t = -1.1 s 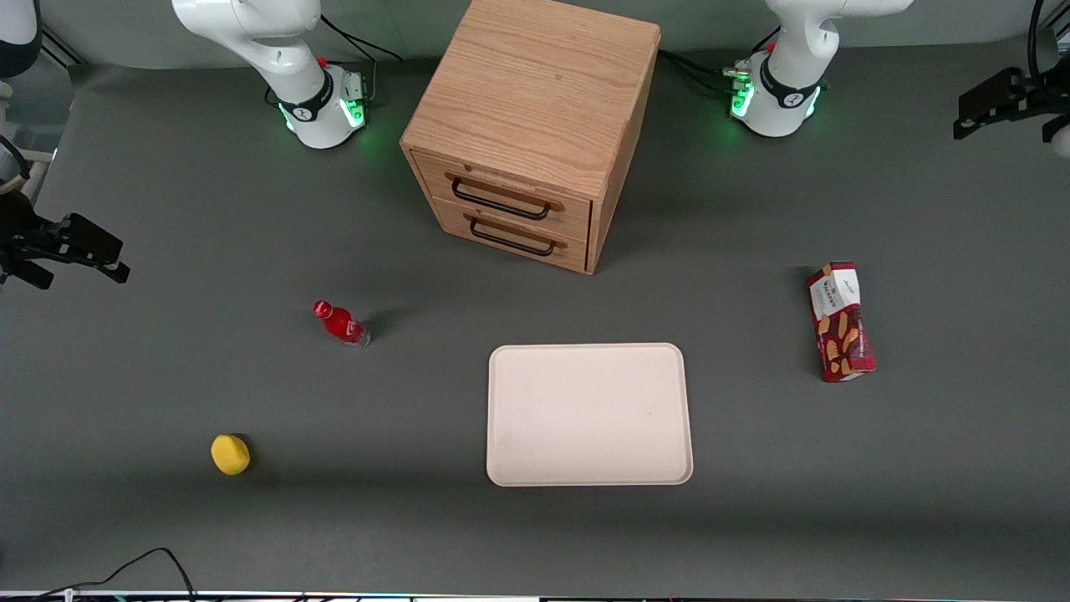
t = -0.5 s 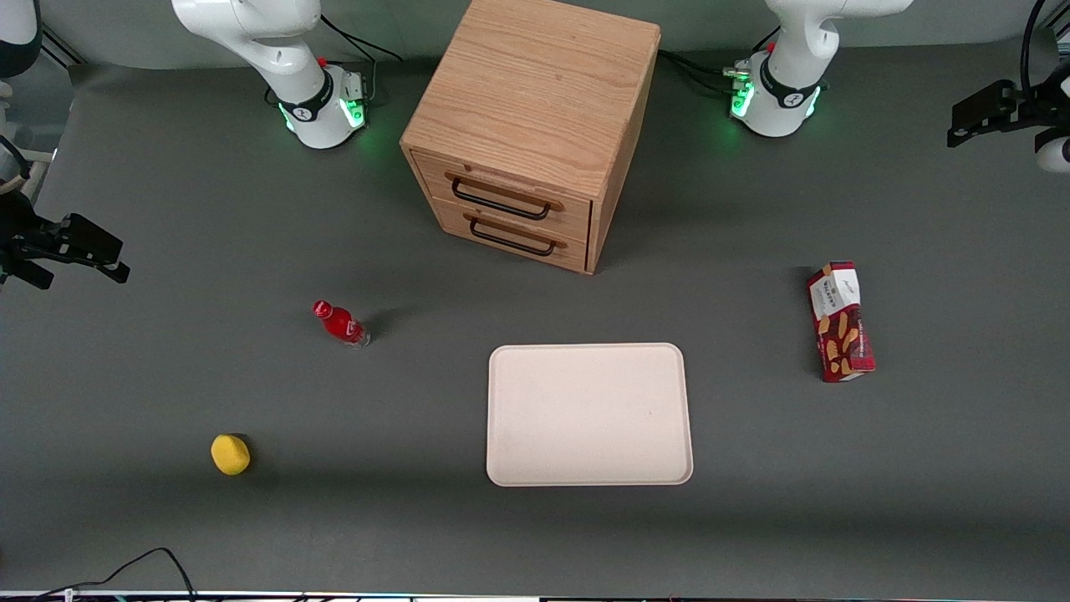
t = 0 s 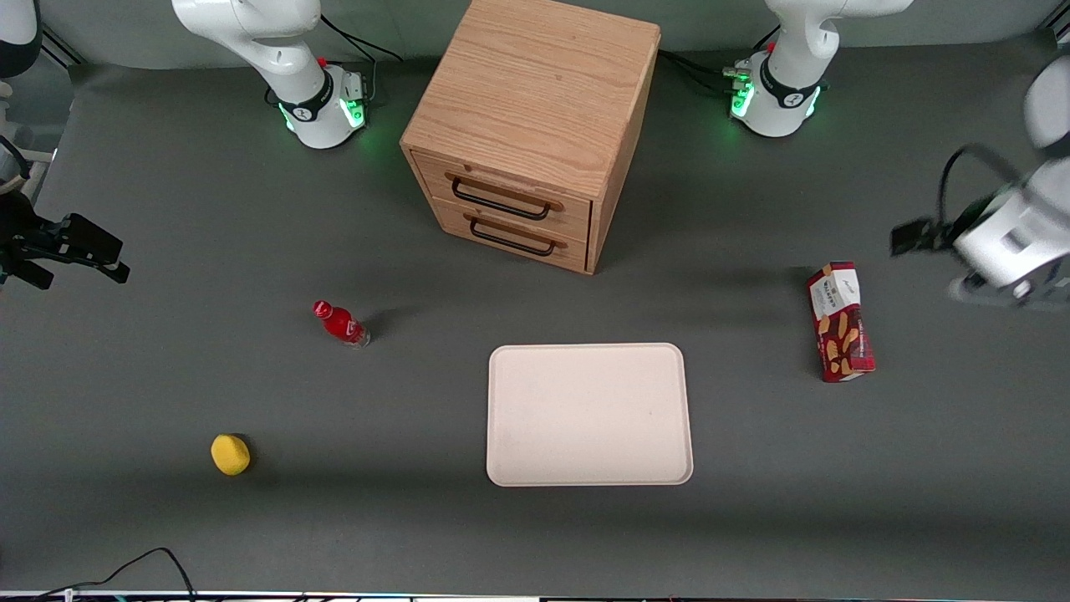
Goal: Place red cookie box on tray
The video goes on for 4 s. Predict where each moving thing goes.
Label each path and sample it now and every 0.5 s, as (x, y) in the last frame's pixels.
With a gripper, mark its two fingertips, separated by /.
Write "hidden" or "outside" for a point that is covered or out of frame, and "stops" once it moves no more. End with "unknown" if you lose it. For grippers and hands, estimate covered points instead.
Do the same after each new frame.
red cookie box: (841, 321) (841, 321) (848, 317) (872, 293) (802, 317) (685, 386) (674, 408) stops
gripper: (895, 251)/(960, 257) (836, 321)/(886, 329) (844, 326)/(858, 328) (888, 300)/(891, 300) (791, 297)/(794, 297) (679, 404)/(682, 404) (673, 411)/(703, 411) (790, 305)/(858, 302) (934, 160)/(1007, 167)

